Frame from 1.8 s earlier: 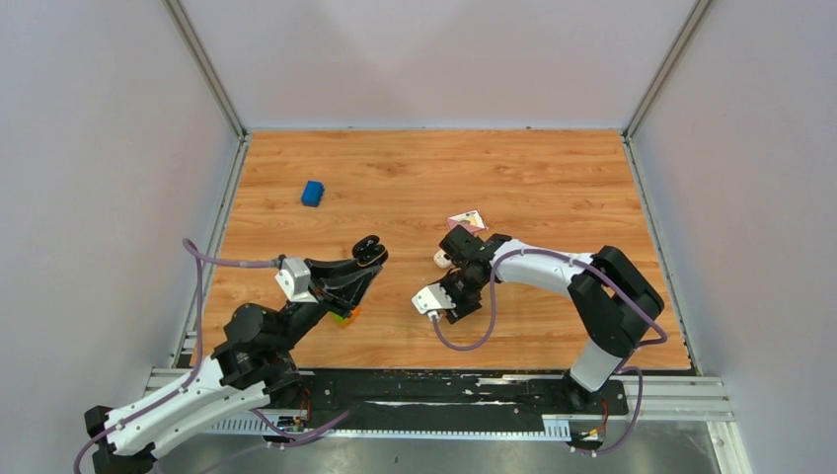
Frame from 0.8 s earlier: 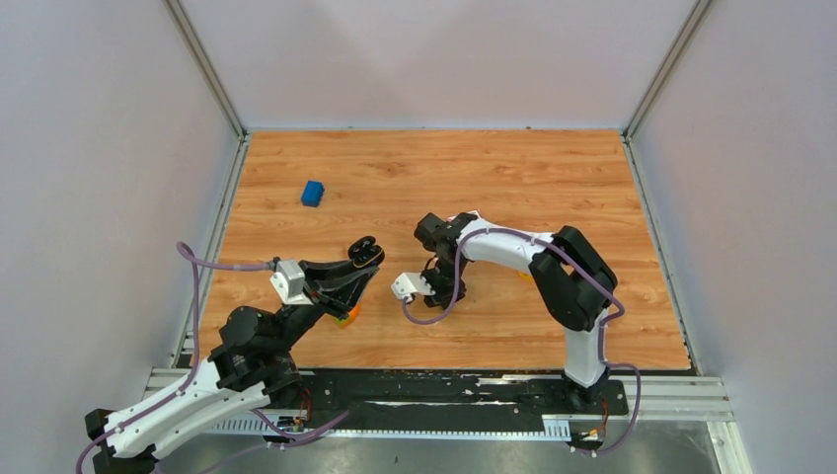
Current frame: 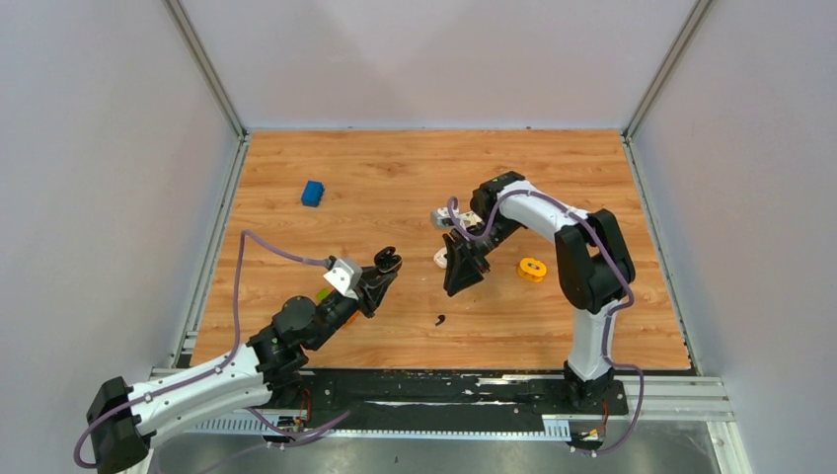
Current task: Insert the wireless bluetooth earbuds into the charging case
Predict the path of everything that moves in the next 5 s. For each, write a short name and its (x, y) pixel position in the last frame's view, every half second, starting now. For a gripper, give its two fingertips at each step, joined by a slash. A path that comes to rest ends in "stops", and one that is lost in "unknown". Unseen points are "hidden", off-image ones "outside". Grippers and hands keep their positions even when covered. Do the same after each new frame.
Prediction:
black charging case: (387, 259) (374, 251) stops
robot's left gripper: (388, 265)/(395, 271) (377, 258)/(384, 263) stops
robot's right gripper: (448, 294)/(444, 290) (448, 298)/(441, 278) (446, 313)/(437, 298) (440, 308)/(432, 294) (429, 294)/(431, 277) (427, 301)/(435, 289) (429, 312)/(437, 299) (437, 322)/(445, 307) (442, 325)/(449, 310) (431, 317)/(440, 302) (434, 323)/(443, 302)

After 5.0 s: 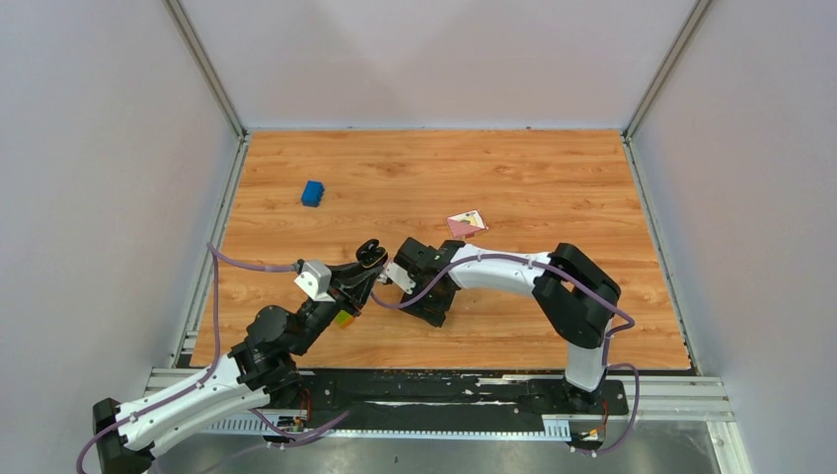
black charging case: (371, 251) (373, 253) (371, 251) (371, 251) (371, 251) (371, 251) (371, 251) (373, 251) (387, 252) (400, 252) (410, 247)
robot's left gripper: (375, 259)/(382, 265) (376, 260)/(383, 265) (376, 259)/(382, 264) (376, 260)/(383, 265) (376, 259)/(382, 264) (376, 259)/(382, 264) (376, 259)/(383, 264) (376, 259)/(383, 265) (381, 257)/(388, 262) (403, 259)/(410, 264) (414, 252)/(420, 258)
robot's right gripper: (435, 323)/(444, 302) (446, 320)/(454, 299) (448, 315)/(454, 297) (443, 315)/(447, 305) (439, 313)/(443, 305) (440, 313)/(443, 306) (441, 313)/(445, 304) (444, 311)/(445, 306) (447, 292)/(449, 288) (433, 276)/(434, 271) (412, 251)/(412, 246)

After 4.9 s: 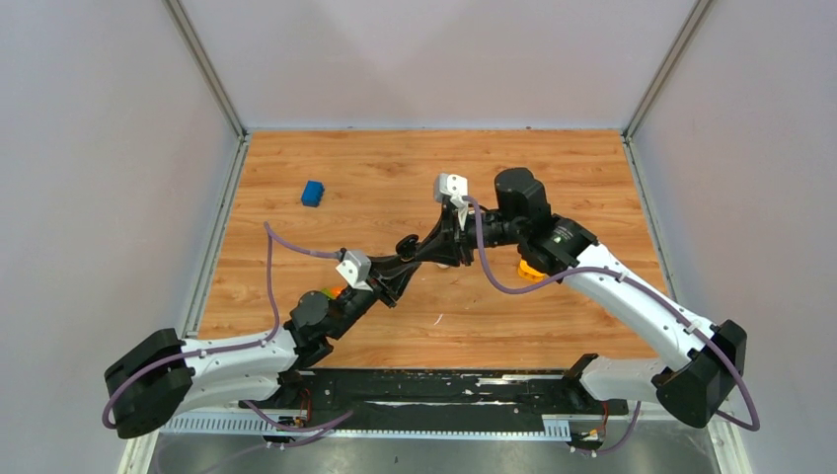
black charging case: (409, 246) (411, 249) (400, 245) (375, 240) (368, 243) stops
robot's left gripper: (413, 254)/(419, 259) (417, 253)/(422, 259) (411, 251)/(417, 257) (376, 245)/(383, 250) (374, 253)/(381, 257) (376, 254)/(383, 258) (376, 254)/(383, 259) (376, 254)/(383, 258) (374, 254)/(381, 258) stops
robot's right gripper: (416, 255)/(416, 250) (403, 243)/(403, 239) (406, 233)/(407, 228) (412, 205)/(418, 197) (424, 224)/(429, 212) (424, 226)/(428, 214) (429, 237)/(432, 226) (431, 245)/(433, 234) (425, 251)/(422, 239) (421, 247)/(419, 240) (435, 281)/(435, 277)

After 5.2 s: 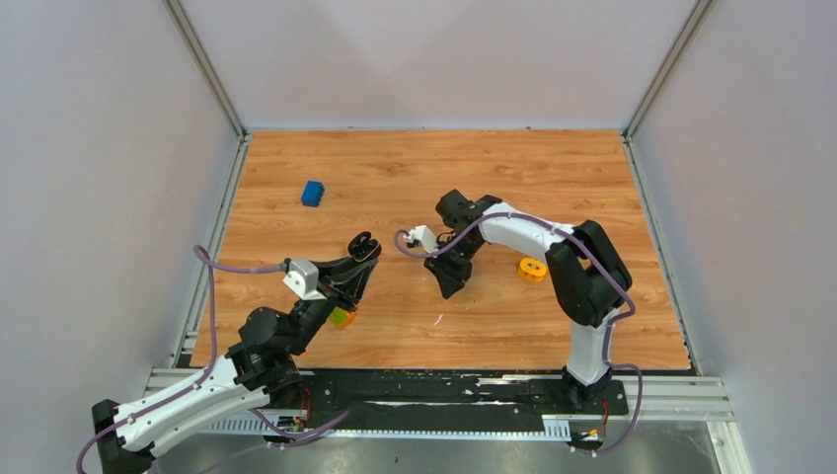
black charging case: (364, 245) (366, 246) (368, 246) (370, 247) (368, 246) (366, 247) (366, 247) (366, 247) (374, 250) (385, 254) (409, 262)
robot's left gripper: (369, 252)/(376, 257) (371, 253)/(378, 258) (372, 254)/(379, 259) (374, 255)/(381, 260) (372, 254)/(379, 259) (371, 254)/(378, 259) (371, 254)/(378, 259) (371, 254)/(378, 259) (376, 255)/(383, 260) (387, 260)/(394, 264) (412, 268)/(419, 273)
robot's right gripper: (445, 296)/(446, 292) (450, 301)/(456, 295) (465, 292)/(463, 279) (469, 304)/(462, 293) (462, 307)/(454, 296) (460, 309)/(452, 300) (459, 313)/(452, 304) (457, 312)/(451, 305) (460, 321)/(457, 315) (455, 301)/(453, 295) (430, 261)/(429, 254)

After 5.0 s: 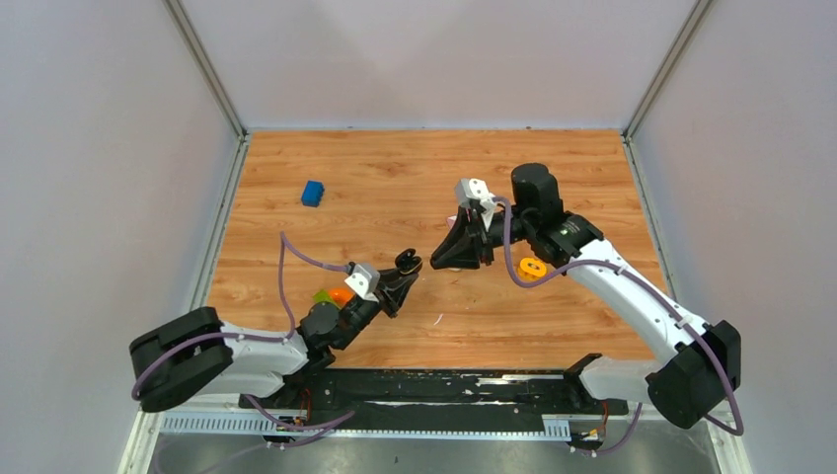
robot's left gripper: (410, 267)/(416, 272) (426, 262)/(432, 268) (428, 259)/(434, 264) (424, 255)/(430, 261) (424, 255)/(430, 261) (423, 255)/(429, 261) (421, 254)/(427, 259) (420, 252)/(426, 258) (417, 251)/(423, 256) stops
robot's right gripper: (433, 264)/(431, 258) (418, 247)/(417, 241) (407, 251)/(406, 245) stops

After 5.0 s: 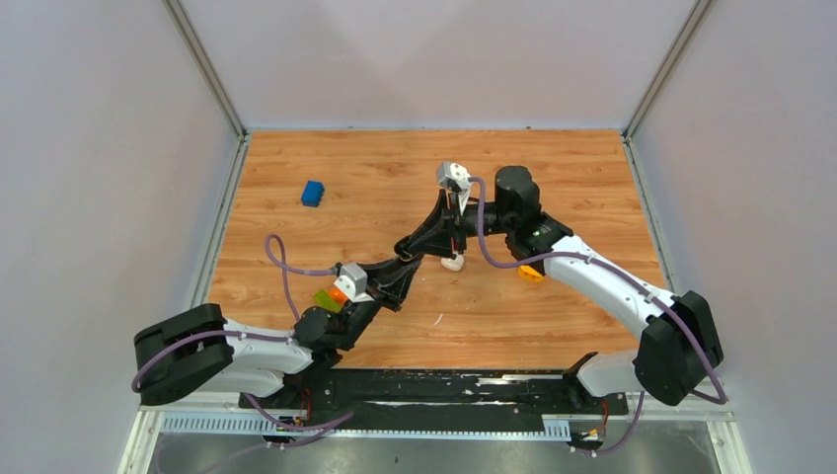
black charging case: (408, 249) (419, 264) (429, 275) (431, 279) (431, 278) (429, 272) (436, 269) hidden hidden hidden (411, 297)
robot's left gripper: (412, 253)/(418, 258) (423, 271)/(428, 278) (430, 281)/(435, 288) (431, 282)/(436, 290) (430, 281)/(435, 289) (429, 275)/(434, 282) (433, 273)/(439, 279) (421, 287)/(426, 294) (427, 292)/(430, 299) (395, 280)/(401, 286) (403, 294)/(408, 301)
robot's right gripper: (408, 248)/(408, 240) (427, 258)/(425, 245) (433, 274)/(431, 263) (429, 278)/(427, 267) (425, 281)/(423, 268) (432, 271)/(432, 256) (454, 256)/(457, 241) (466, 265)/(469, 255) (465, 267)/(468, 258) (468, 271)/(470, 262) (440, 297)/(437, 276)

